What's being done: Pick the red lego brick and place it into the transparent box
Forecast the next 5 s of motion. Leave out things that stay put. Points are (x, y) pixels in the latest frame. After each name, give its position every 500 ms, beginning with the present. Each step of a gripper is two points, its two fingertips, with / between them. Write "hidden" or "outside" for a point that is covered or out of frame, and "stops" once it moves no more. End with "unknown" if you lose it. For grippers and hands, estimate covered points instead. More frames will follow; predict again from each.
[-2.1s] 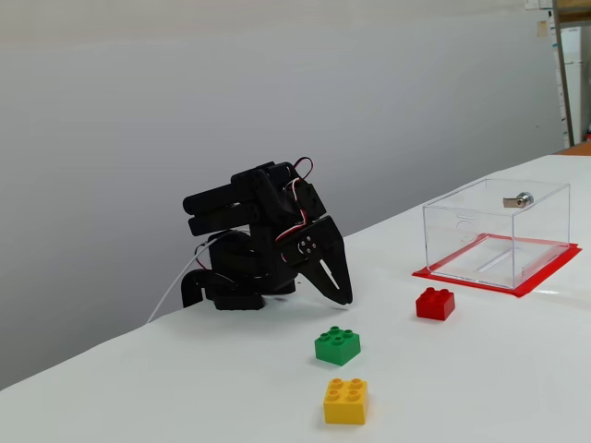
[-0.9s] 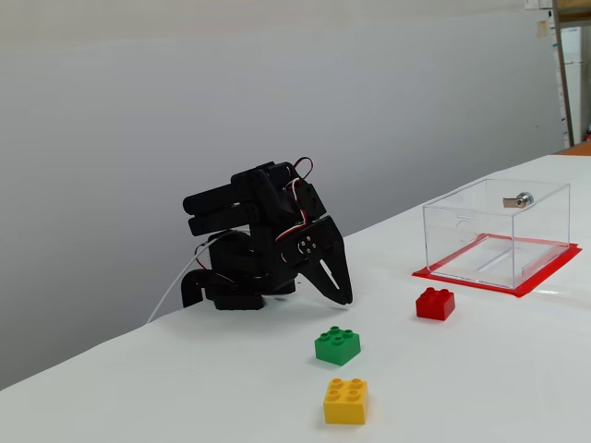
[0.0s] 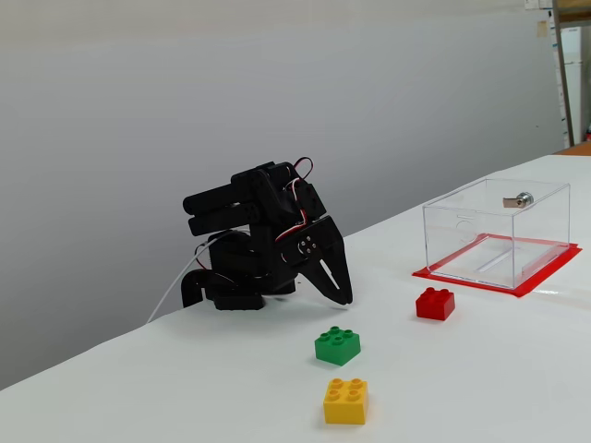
red lego brick: (435, 304) (435, 304) (435, 304) (435, 304) (435, 304) (435, 304) (435, 304) (435, 304) (437, 304) (441, 293) (451, 247)
gripper: (342, 304)/(342, 304) (347, 301)/(347, 301) (377, 287)/(377, 287) (415, 266)/(415, 266) (434, 273)/(433, 274) (436, 268)/(422, 293) (434, 286)/(420, 311) (443, 296)/(429, 322) (440, 301)/(426, 327) (440, 304)/(434, 315) (457, 275)/(450, 287)

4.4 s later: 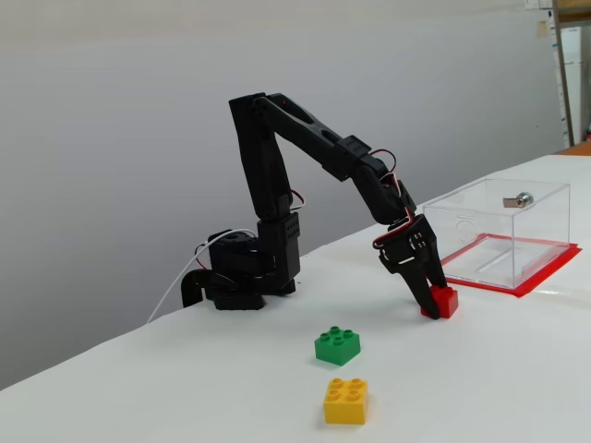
red lego brick: (440, 302) (449, 256) (458, 210) (467, 173) (475, 150) (481, 145) (486, 165) (493, 170) (499, 188) (525, 235) (525, 235)
gripper: (440, 304)/(434, 315) (451, 288)/(445, 299) (465, 232)/(456, 243) (483, 188)/(477, 199) (482, 168)/(482, 176) (469, 150)/(475, 157) (475, 171)/(482, 178) (476, 177)/(485, 183) (476, 177)/(489, 187) (476, 177)/(482, 181) (485, 163)/(485, 163)

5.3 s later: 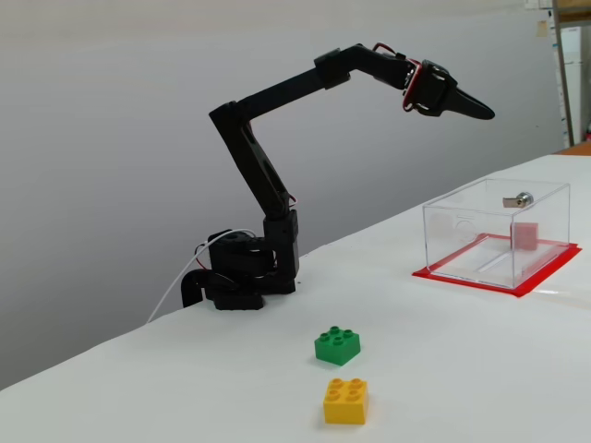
gripper: (487, 130)/(487, 130) (447, 104)/(447, 104) (381, 147)/(381, 147) (372, 220)/(372, 220) (369, 283)/(369, 283) (377, 294)/(377, 294) (357, 303)/(357, 303) (345, 305)/(345, 305) stops

